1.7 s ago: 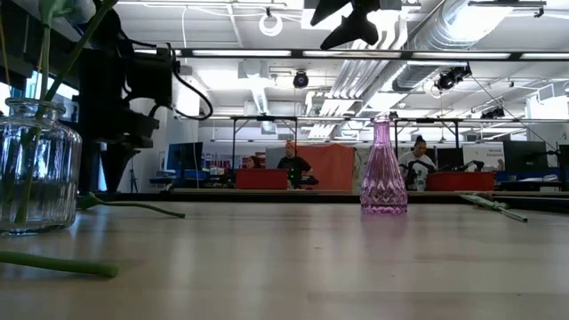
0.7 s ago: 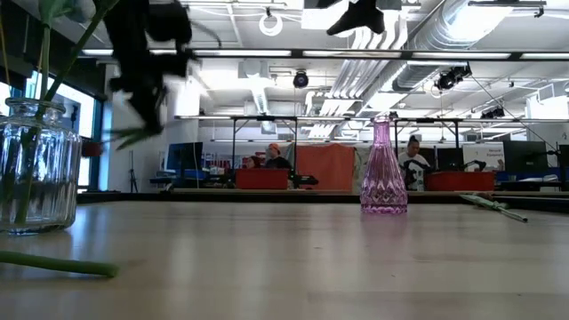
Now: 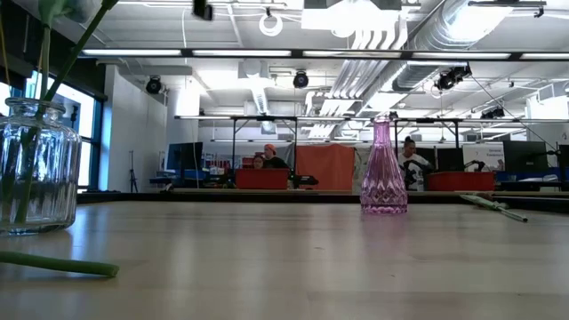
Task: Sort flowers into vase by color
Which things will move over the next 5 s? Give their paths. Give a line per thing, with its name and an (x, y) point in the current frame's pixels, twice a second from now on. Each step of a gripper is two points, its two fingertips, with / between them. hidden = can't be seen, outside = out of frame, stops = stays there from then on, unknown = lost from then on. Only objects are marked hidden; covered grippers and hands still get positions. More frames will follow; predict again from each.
red tulip: hidden hidden (278, 2) (284, 2) (287, 2) (289, 2) (291, 2) hidden (410, 4) (391, 9) (385, 15)
robot's left gripper: outside outside outside outside outside outside outside (230, 4)/outside outside outside outside
robot's right gripper: outside outside outside outside outside outside outside outside (412, 12)/(412, 12) (389, 18)/(389, 18) (385, 20)/(385, 20)

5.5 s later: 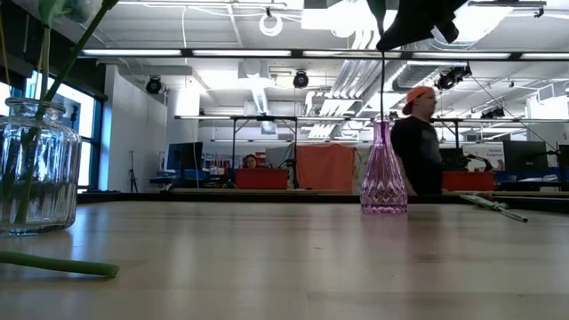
red tulip: (380, 37) (371, 63) (364, 90) stops
red tulip: (487, 204) (487, 204) (487, 204) (487, 204) (487, 204) (487, 204) (487, 204) (457, 150) (419, 83) (405, 9) (395, 11)
robot's right gripper: (380, 47)/(380, 47) (377, 44)/(381, 47) (400, 42)/(412, 59) (470, 126)/(509, 133) (471, 164)/(511, 164) (471, 193)/(510, 190) (474, 211)/(508, 206) (486, 202)/(489, 202) (421, 96)/(421, 96) outside outside

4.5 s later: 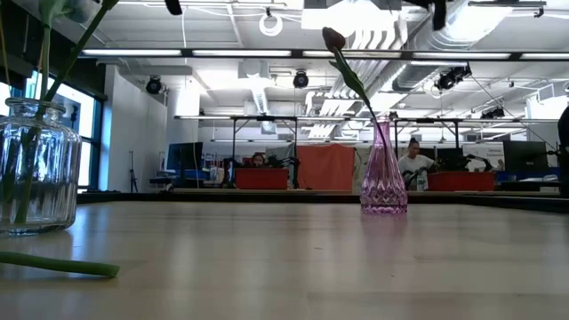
red tulip: (405, 9) (395, 11) (385, 15) (380, 26) (379, 50) (379, 96) stops
robot's right gripper: outside outside (387, 2)/(387, 2) (380, 19)/(380, 19) (377, 31)/(380, 38) (388, 5)/(393, 28) outside outside outside outside/(120, 62) outside/(74, 221)

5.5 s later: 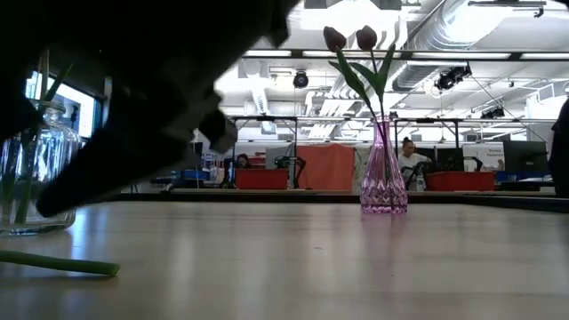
red tulip: (55, 264) (59, 261) hidden (200, 138) (325, 71) hidden hidden hidden hidden hidden hidden
robot's right gripper: outside/(80, 195) (26, 266)/(64, 255) (191, 168)/(192, 168) (534, 5)/(534, 5) outside outside outside outside outside outside outside

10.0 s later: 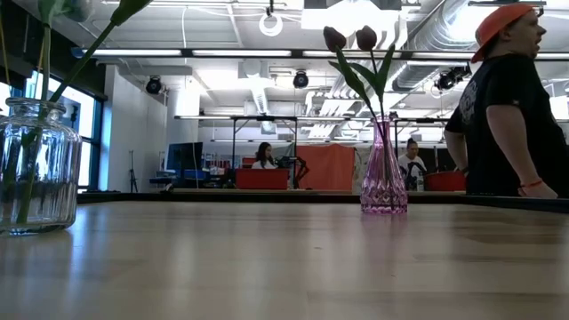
red tulip: (271, 3) hidden (361, 4) (390, 12) (381, 16) (374, 24) (374, 33) (374, 43) (373, 78) stops
robot's left gripper: outside outside outside outside outside outside outside outside outside outside (188, 17)/(188, 16)
robot's right gripper: outside outside outside outside outside (375, 11)/(375, 11) (376, 41)/(376, 41) (371, 38)/(374, 42) (378, 30)/(389, 52) outside/(405, 27) outside

